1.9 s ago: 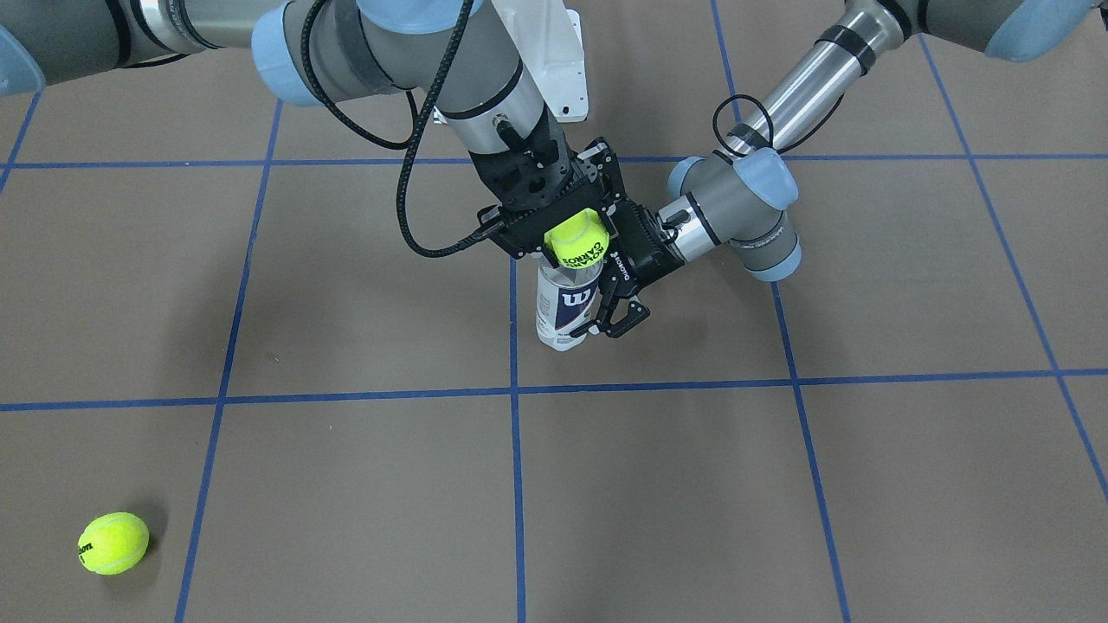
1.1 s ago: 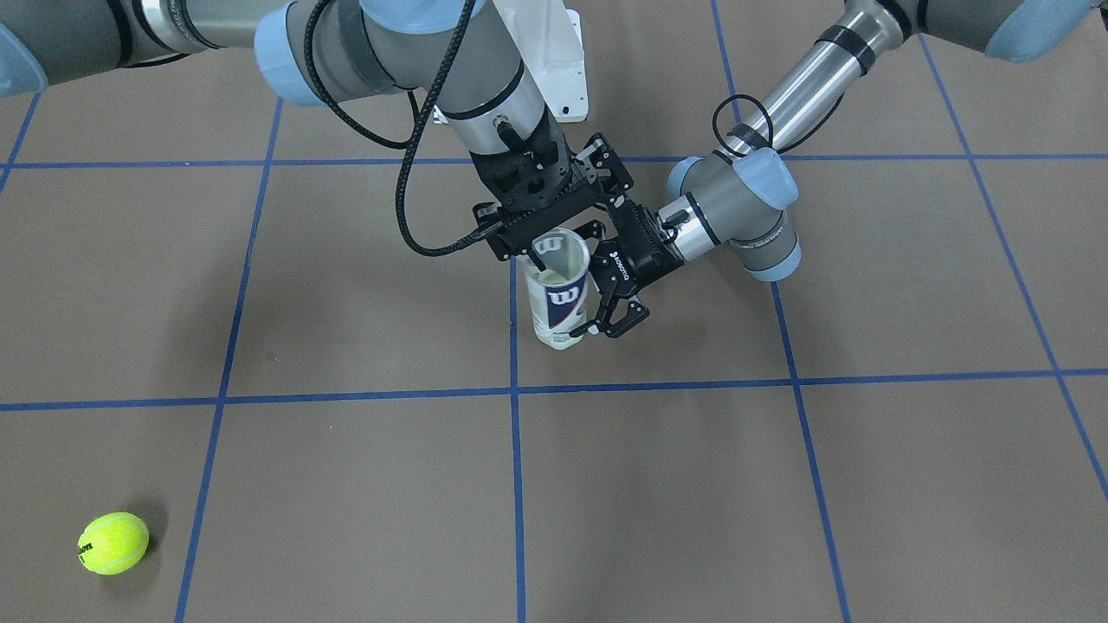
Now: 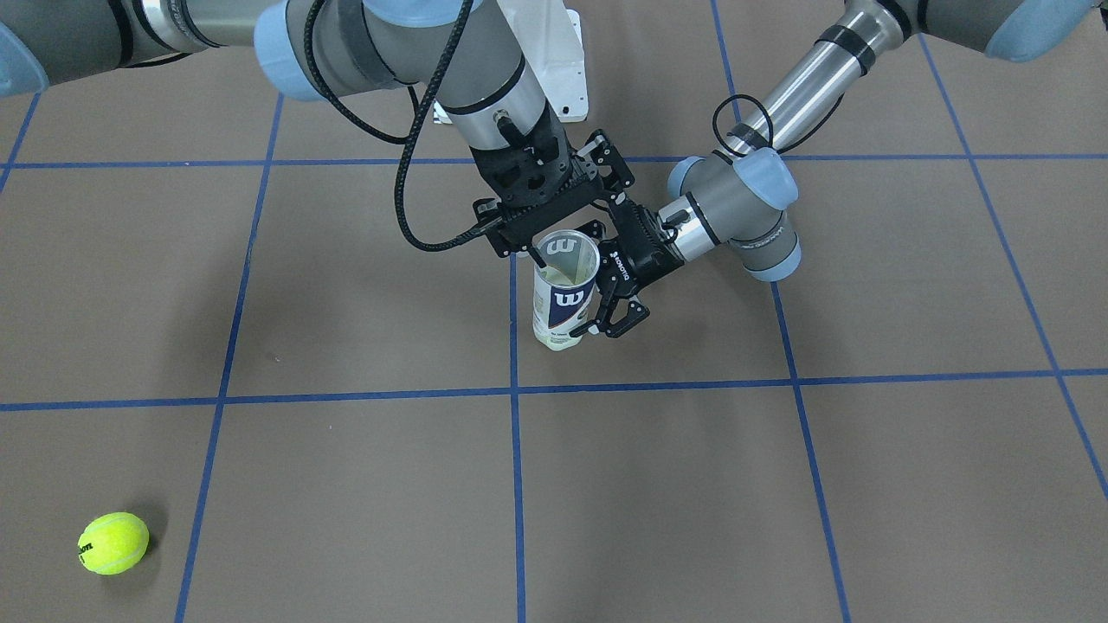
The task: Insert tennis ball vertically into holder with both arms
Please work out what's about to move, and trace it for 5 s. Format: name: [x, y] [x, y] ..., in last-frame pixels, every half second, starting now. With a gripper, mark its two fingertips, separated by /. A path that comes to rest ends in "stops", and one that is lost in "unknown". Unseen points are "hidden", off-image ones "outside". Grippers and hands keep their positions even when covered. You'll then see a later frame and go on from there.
robot's right gripper: [617, 222]/[547, 262] [606, 215]/[532, 253] [522, 276]/[440, 307] [294, 396]/[196, 418] [142, 527]/[43, 540] [101, 550]/[2, 564] [131, 544]/[39, 557] [133, 538]/[44, 550] [139, 534]/[51, 546] [143, 536]/[61, 548] [134, 556]/[72, 566]

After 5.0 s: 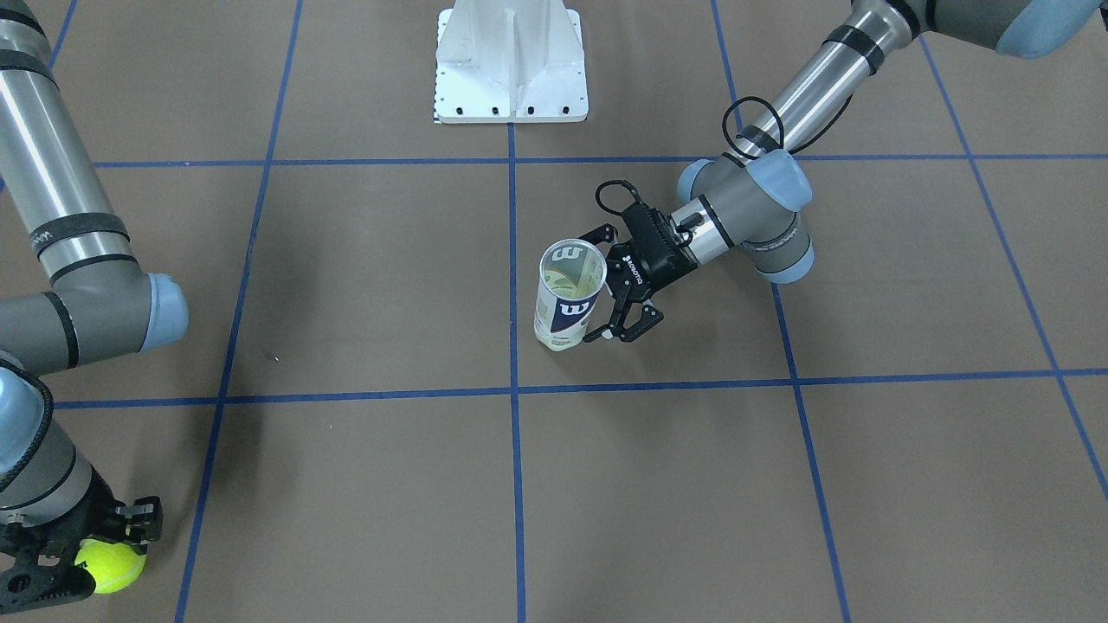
yellow tennis ball: [109, 561] [156, 546] [230, 505] [358, 413] [486, 321] [523, 290] [543, 272] [557, 264] [571, 256] [570, 270] [569, 285]
robot's right gripper: [135, 554]/[73, 564] [151, 572]/[81, 588] [288, 466]/[223, 486] [422, 354]/[363, 378] [524, 294]/[468, 318] [548, 272]/[493, 296] [572, 252]/[520, 276] [590, 242]/[541, 265] [593, 240]/[544, 263] [601, 234]/[536, 263] [607, 222]/[534, 255]

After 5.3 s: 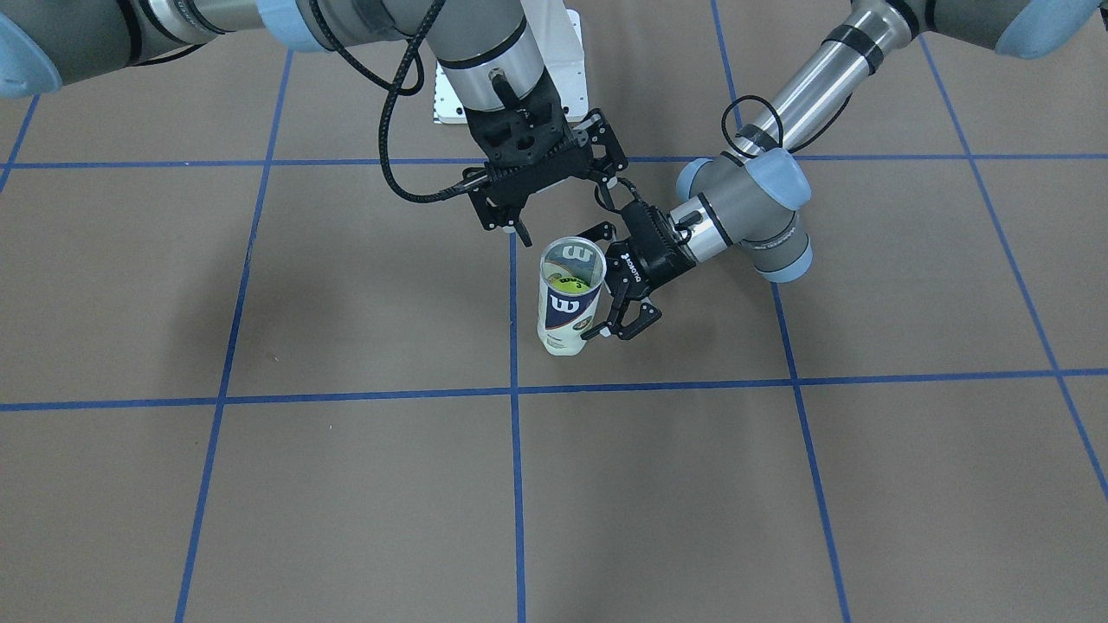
robot's left gripper: [581, 336]/[554, 281] [597, 328]/[570, 274] [632, 325]/[604, 269] [719, 348]/[682, 290] [861, 421]/[795, 363] [992, 470]/[904, 428] [1044, 465]/[958, 438] outside/[1065, 403] outside outside outside
robot's right gripper: [607, 209]/[533, 243] [602, 206]/[527, 239] [586, 220]/[510, 252] [528, 253]/[447, 283] [333, 347]/[244, 366] [111, 423]/[17, 431] outside outside outside outside outside

